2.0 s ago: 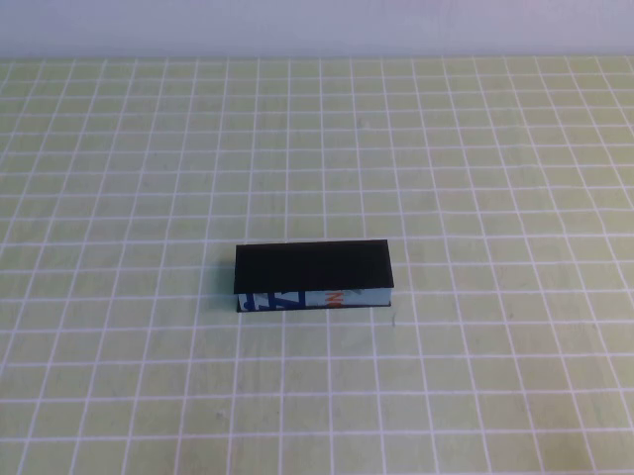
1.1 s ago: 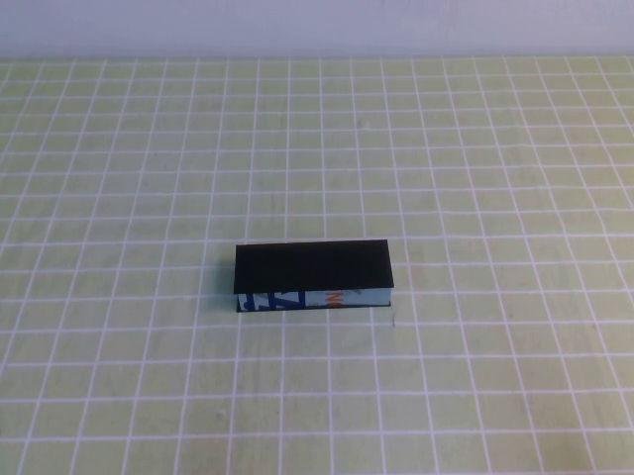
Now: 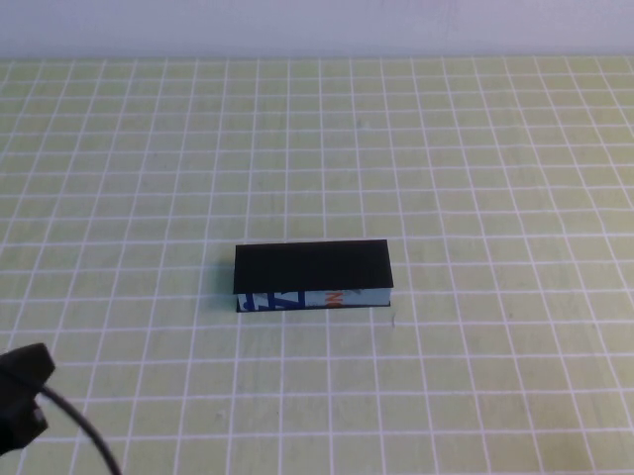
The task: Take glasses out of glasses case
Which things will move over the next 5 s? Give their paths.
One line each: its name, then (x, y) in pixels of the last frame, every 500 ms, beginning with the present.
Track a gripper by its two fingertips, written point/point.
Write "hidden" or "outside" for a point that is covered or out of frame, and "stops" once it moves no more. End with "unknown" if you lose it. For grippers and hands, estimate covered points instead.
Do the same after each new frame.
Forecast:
robot's left gripper: (39, 362)/(39, 361) (137, 254)/(137, 254) (200, 196)/(200, 196) (227, 196)/(227, 196) (258, 216)/(258, 216) (257, 228)/(257, 228) (259, 229)/(259, 229) (260, 230)/(260, 230) (261, 230)/(261, 230) stops
robot's right gripper: outside outside outside outside outside outside (456, 244)/(456, 244) (328, 302)/(332, 292) (312, 304)/(316, 274) (308, 302)/(309, 272) (303, 289)/(303, 274)

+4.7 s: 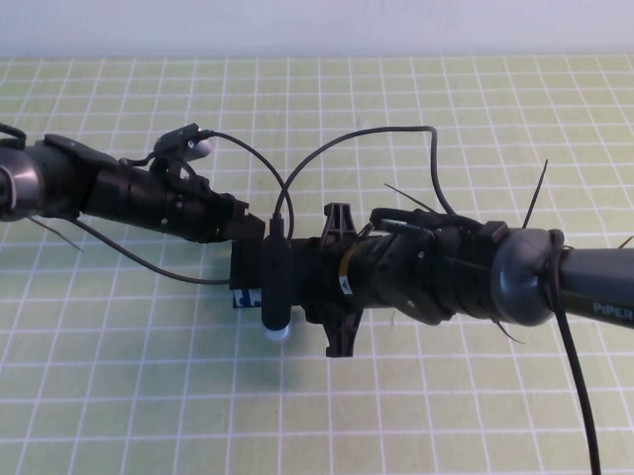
black glasses case with blue patterned sides: (310, 273) (310, 274) (309, 275) (317, 270) (317, 268) (315, 269) (314, 271) (314, 271) (318, 256) (320, 253) (320, 261)
robot's left gripper: (262, 232)/(262, 232) (265, 234)/(265, 234) (259, 221)/(259, 221) (233, 218)/(233, 218) (254, 256)/(254, 256) (253, 253)/(253, 253) (252, 254)/(252, 254) (252, 255)/(252, 255) (257, 268)/(257, 268) stops
robot's right gripper: (305, 299)/(305, 270) (303, 282)/(303, 277) (299, 250)/(299, 248) (312, 235)/(312, 233) (312, 234)/(312, 233) (308, 233)/(308, 232) (301, 243)/(305, 237) (311, 301)/(311, 301) (336, 227)/(336, 227) (334, 217)/(334, 217) (336, 231)/(336, 231)

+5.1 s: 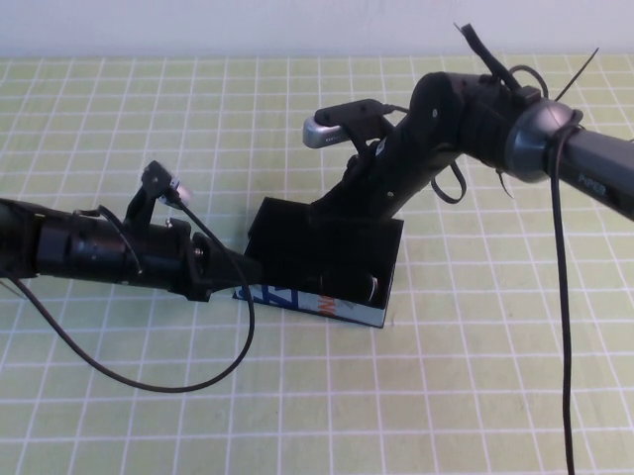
black glasses case with blue patterned sides: (320, 262) (321, 257) stops
black-framed glasses: (316, 280) (316, 280) (316, 280) (317, 276) (317, 273) (318, 269) (317, 267) (324, 211) (439, 179) (495, 233) (476, 279)
robot's left gripper: (260, 273)/(260, 273) (260, 222)/(260, 222) (260, 205)/(260, 205) (261, 212)/(261, 212) (261, 214)/(261, 214) (261, 216)/(261, 216) (264, 219)/(264, 219) (249, 190)/(249, 191) (212, 103)/(212, 103) (180, 137)/(180, 137) (185, 168)/(185, 168)
robot's right gripper: (334, 229)/(334, 229) (327, 249)/(327, 249) (314, 279)/(315, 276) (307, 266)/(311, 245) (314, 279)/(317, 256) (314, 283)/(318, 259) (315, 277)/(316, 268) (305, 229)/(306, 227) (427, 153)/(430, 151) (495, 240)/(498, 240) (464, 270)/(477, 272)

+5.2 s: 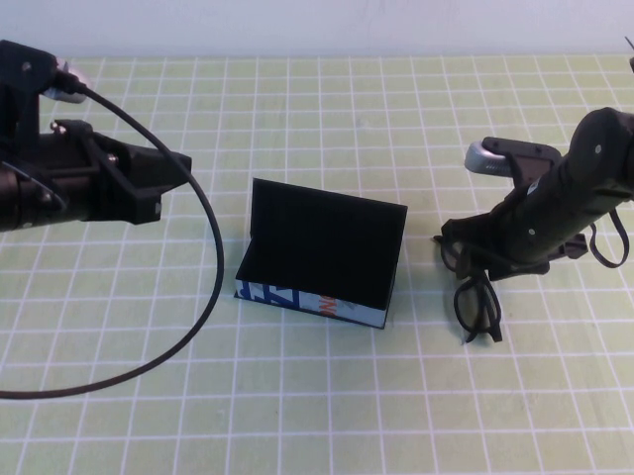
robot's left gripper: (185, 167)/(185, 167) (145, 123)/(145, 123) (36, 225)/(36, 225) (14, 375)/(14, 375) outside outside outside outside outside outside outside
robot's right gripper: (459, 271)/(485, 274) (534, 261)/(539, 261) outside outside outside outside outside outside stops

